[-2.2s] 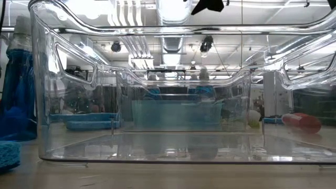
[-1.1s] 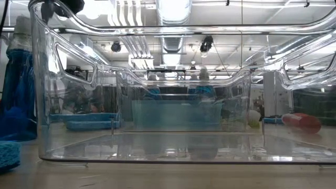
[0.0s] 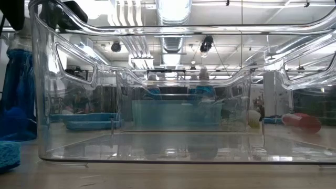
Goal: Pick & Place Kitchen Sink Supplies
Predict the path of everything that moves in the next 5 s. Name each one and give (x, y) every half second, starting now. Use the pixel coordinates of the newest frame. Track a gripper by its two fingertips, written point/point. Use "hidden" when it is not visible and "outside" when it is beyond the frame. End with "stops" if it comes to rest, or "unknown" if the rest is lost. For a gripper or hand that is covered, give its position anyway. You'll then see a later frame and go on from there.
blue dish soap bottle: (19, 86) (48, 69) (78, 52) (108, 44) (134, 64) (146, 75) (154, 89) (159, 100) (163, 101) stops
robot's left gripper: (44, 37)/(23, 25) (49, 31)/(30, 20) (87, 9)/outside (115, 18)/(112, 12) (138, 38)/(138, 35) (152, 36)/(153, 34) (160, 61)/(162, 60) (165, 69)/(169, 68) (164, 76)/(168, 75) (164, 76)/(169, 75) (168, 60)/(178, 56)

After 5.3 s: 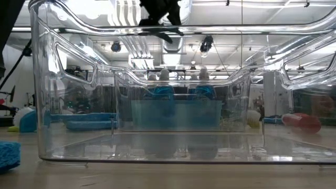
blue sponge: (273, 120) (273, 120) (273, 120) (273, 120) (273, 120) (273, 120) (273, 120) (273, 120) (272, 120) (265, 109) (242, 71)
robot's left gripper: (170, 41)/(181, 33) (158, 14)/(167, 3) outside outside outside outside outside outside outside outside outside
robot's right gripper: outside outside (221, 6)/(230, 9) (230, 34)/(240, 36) (248, 67)/(255, 66) (260, 96)/(266, 93) (268, 114)/(273, 110) (272, 121)/(275, 117) (272, 122)/(273, 121) (267, 109)/(267, 109) (236, 62)/(237, 62)

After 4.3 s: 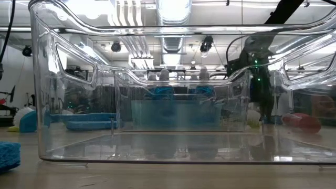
blue sponge: (271, 120) (256, 93) (221, 37) hidden hidden hidden hidden hidden hidden hidden hidden
robot's right gripper: (270, 119)/(270, 119) (249, 84)/(249, 84) (220, 23)/(220, 23) outside outside outside outside outside outside outside outside

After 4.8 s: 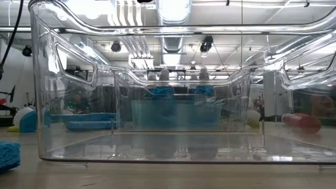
blue sponge: hidden hidden hidden hidden (194, 10) (201, 50) (199, 73) (192, 90) (186, 96) (184, 97) (193, 100)
robot's right gripper: outside outside outside outside outside/(198, 1) (201, 41)/(201, 43) (201, 64)/(200, 65) (192, 77)/(191, 77) (186, 84)/(186, 85) (183, 84)/(183, 85) (195, 91)/(195, 92)

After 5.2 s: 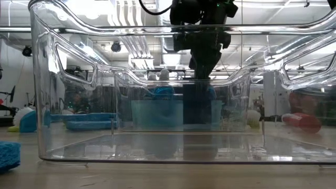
blue sponge: (197, 102) (204, 105) stops
robot's right gripper: (196, 89)/(196, 90) (204, 93)/(204, 93) (204, 93)/(204, 93) (203, 87)/(202, 89) (200, 69)/(199, 72) (213, 30)/(214, 38) (272, 1)/(276, 15) outside outside outside outside

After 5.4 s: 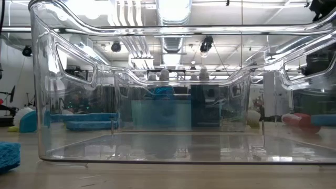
blue sponge: (330, 120) (316, 68) (283, 47) (249, 25) (221, 7) (212, 5) (203, 2) (195, 0) hidden hidden hidden
robot's left gripper: outside outside outside outside outside (193, 4)/outside (190, 5)/outside outside outside outside outside
robot's right gripper: outside outside (304, 28)/(304, 28) (261, 13)/(262, 13) (231, 7)/(231, 7) outside outside outside outside outside outside

